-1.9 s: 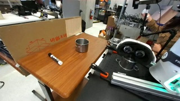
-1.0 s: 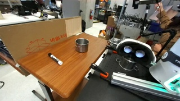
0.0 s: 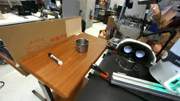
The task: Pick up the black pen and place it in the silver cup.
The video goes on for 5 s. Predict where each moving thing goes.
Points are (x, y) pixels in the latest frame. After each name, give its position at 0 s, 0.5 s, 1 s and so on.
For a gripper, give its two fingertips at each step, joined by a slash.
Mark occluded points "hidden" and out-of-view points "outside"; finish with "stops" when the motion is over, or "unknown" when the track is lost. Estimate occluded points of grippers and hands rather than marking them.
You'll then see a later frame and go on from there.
gripper: (127, 7)/(130, 8) (119, 7)/(121, 9) (108, 9)/(110, 12) (93, 10)/(94, 14) (77, 17)/(76, 22) (65, 30)/(60, 34) (62, 38)/(54, 42) (60, 47)/(50, 52) (57, 51)/(45, 57) (59, 52)/(48, 59) (59, 54)/(53, 58)

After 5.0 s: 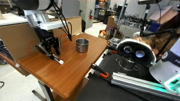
black and white marker pen: (57, 58) (58, 56) (57, 53) (63, 48) (69, 43) (76, 37) (78, 39) (80, 40) (80, 43) stops
gripper: (59, 54)/(53, 58) (56, 55)/(54, 56) (54, 52)/(52, 54) (59, 44)/(57, 45) (67, 32)/(66, 33) (73, 35)/(71, 36) (75, 35)/(74, 36) (77, 37)/(76, 38) (79, 38)/(76, 41) (81, 36)/(75, 43) (84, 32)/(79, 38)

